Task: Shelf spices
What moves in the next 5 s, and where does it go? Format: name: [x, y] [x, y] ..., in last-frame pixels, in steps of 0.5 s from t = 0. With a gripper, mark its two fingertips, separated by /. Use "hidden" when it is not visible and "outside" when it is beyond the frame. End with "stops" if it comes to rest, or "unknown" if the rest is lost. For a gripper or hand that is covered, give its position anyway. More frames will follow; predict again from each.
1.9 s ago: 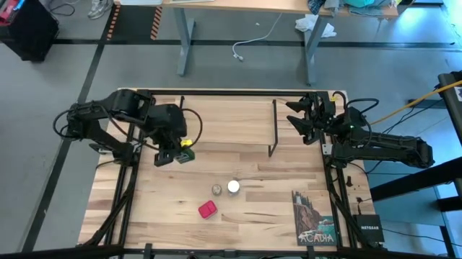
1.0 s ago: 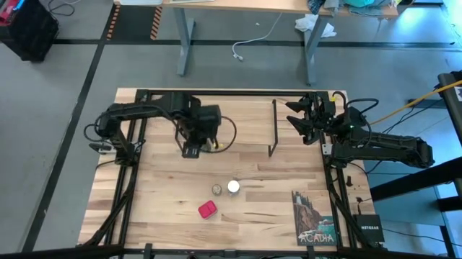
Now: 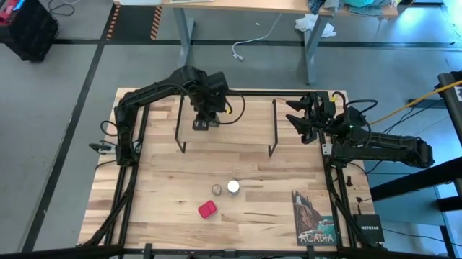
robot's left gripper: [211, 116]/[210, 121] [212, 118]/[211, 123] [214, 116]/[213, 125] [220, 110]/[219, 120] [225, 111]/[223, 123] [221, 140]/[220, 152] [216, 171]/[215, 182] [210, 197]/[212, 208] [207, 198]/[211, 208] [206, 199]/[213, 211] [205, 200]/[213, 214]
robot's right gripper: [287, 114]/[286, 102] [287, 114]/[287, 102] [286, 116]/[286, 103] [287, 122]/[285, 108] [286, 125]/[284, 111] [276, 126]/[275, 122] [277, 129]/[277, 128] [277, 126]/[277, 125] [283, 126]/[282, 122] [286, 129]/[283, 112] [285, 128]/[284, 110]

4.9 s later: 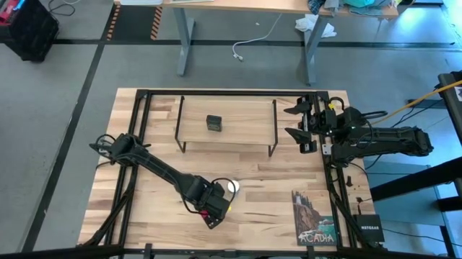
red-lidded spice tin: [208, 210] [208, 210] [207, 209] hidden [231, 140] [233, 127] [235, 124] stops
robot's left gripper: [204, 202]/[213, 216] [204, 202]/[211, 216] [204, 202]/[207, 211] [213, 180]/[214, 191] [225, 137]/[225, 147] [228, 119]/[227, 129] [233, 118]/[232, 127] [234, 120]/[233, 130] [235, 120]/[235, 130] [236, 114]/[236, 127] [236, 117]/[235, 132]

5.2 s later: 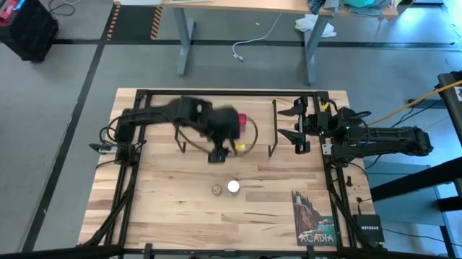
white-capped spice bottle: [233, 188] [233, 188] [233, 188] [233, 188] hidden hidden hidden hidden hidden [196, 117] [196, 101]
robot's left gripper: [232, 137]/[231, 152] [226, 169]/[224, 183] [237, 175]/[236, 189] [239, 178]/[238, 192] [236, 182]/[234, 196] [236, 184]/[234, 193] [236, 180]/[234, 189] [227, 162]/[226, 172] [201, 131]/[202, 141] [196, 116]/[197, 125] [194, 96]/[195, 105]
robot's right gripper: [278, 129]/[278, 112] [282, 151]/[276, 133] stops

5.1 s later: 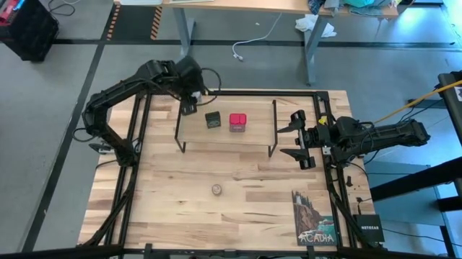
white-capped spice bottle: [196, 96] [213, 99] [230, 102] [249, 117] [235, 127] stops
robot's left gripper: [195, 91]/[197, 100] [218, 84]/[220, 93] [232, 94]/[232, 103] [248, 110]/[246, 121] [238, 124]/[236, 133] [230, 125]/[228, 134] [232, 123]/[231, 133] [235, 117]/[234, 130] [236, 132]/[232, 148] [226, 170]/[223, 184] [223, 177]/[222, 190]

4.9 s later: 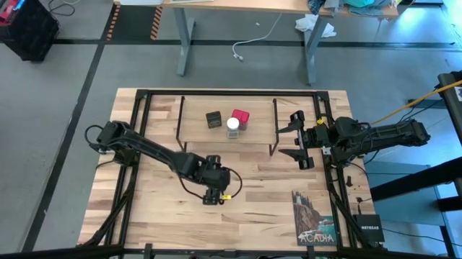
robot's left gripper: [223, 176]/[222, 189] [220, 181]/[220, 194] [220, 182]/[220, 195] [219, 184]/[219, 193] [219, 181]/[219, 190] [204, 154]/[205, 163] [193, 120]/[195, 128] [193, 109]/[194, 117] [191, 99]/[192, 106] [193, 100]/[194, 107] [195, 95]/[198, 108]

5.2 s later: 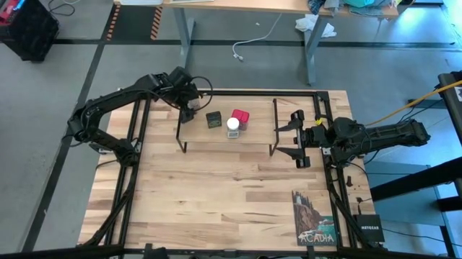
robot's left gripper: [193, 100]/[197, 113] [194, 96]/[198, 110] [196, 92]/[201, 108] [203, 128]/[203, 130] [201, 125]/[201, 125] [193, 120]/[193, 120] [180, 115]/[180, 116] stops
robot's right gripper: [276, 148]/[274, 131] [276, 149]/[274, 131] [275, 149]/[273, 131] [267, 138]/[267, 134] [240, 137]/[240, 137] [218, 142]/[218, 142] [230, 128]/[230, 128] [221, 137]/[221, 137] [220, 134]/[220, 134] [228, 131]/[228, 131] [230, 130]/[230, 130]

